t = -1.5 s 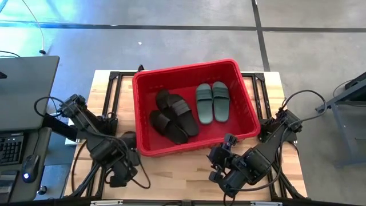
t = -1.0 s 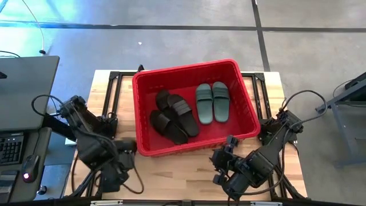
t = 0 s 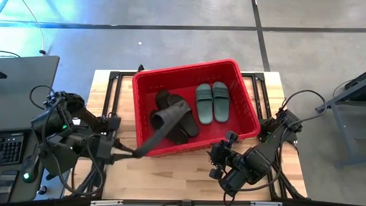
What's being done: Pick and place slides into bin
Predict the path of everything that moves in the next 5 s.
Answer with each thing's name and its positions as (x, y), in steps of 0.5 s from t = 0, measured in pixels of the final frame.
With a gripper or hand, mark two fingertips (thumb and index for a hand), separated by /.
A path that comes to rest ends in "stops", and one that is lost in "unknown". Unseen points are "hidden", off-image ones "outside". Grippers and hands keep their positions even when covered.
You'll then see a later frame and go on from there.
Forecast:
black slide with grey strap: (163, 128) (175, 122) (186, 116) (196, 112) (200, 115) (203, 118) (203, 117) (202, 117) stops
robot's left gripper: (138, 156)/(138, 156) (162, 128)/(162, 128) (182, 127)/(182, 127) (194, 121)/(195, 124) (197, 124)/(198, 132) (199, 138)/(198, 139) (188, 175)/(188, 176) (157, 154)/(157, 154) (161, 153)/(161, 153) (162, 164)/(162, 164) (153, 168)/(153, 168)
robot's right gripper: (207, 151)/(210, 144) (204, 153)/(207, 147) (206, 153)/(208, 146) (206, 151)/(209, 145) (208, 143)/(211, 137) (216, 153)/(216, 153) (226, 160)/(226, 160) (225, 162)/(225, 162) (222, 164)/(222, 164) (211, 164)/(211, 164) (220, 156)/(220, 156)

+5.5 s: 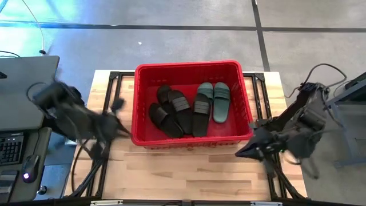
robot's left gripper: (135, 139)/(135, 139) (109, 114)/(108, 115) (114, 123)/(114, 124) (116, 120)/(116, 121) (126, 133)/(126, 133) (130, 136)/(130, 137) (129, 139)/(129, 140) (132, 142)/(132, 143) stops
robot's right gripper: (234, 156)/(234, 156) (261, 135)/(261, 135) (254, 133)/(254, 133) (256, 125)/(256, 125) stops

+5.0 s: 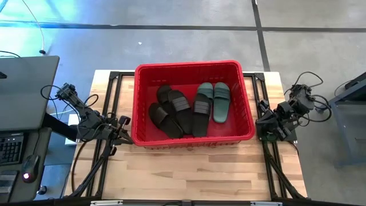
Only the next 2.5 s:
human hand: outside outside outside (3, 169)/(23, 159) (10, 170)/(25, 160) (21, 171)/(29, 162)

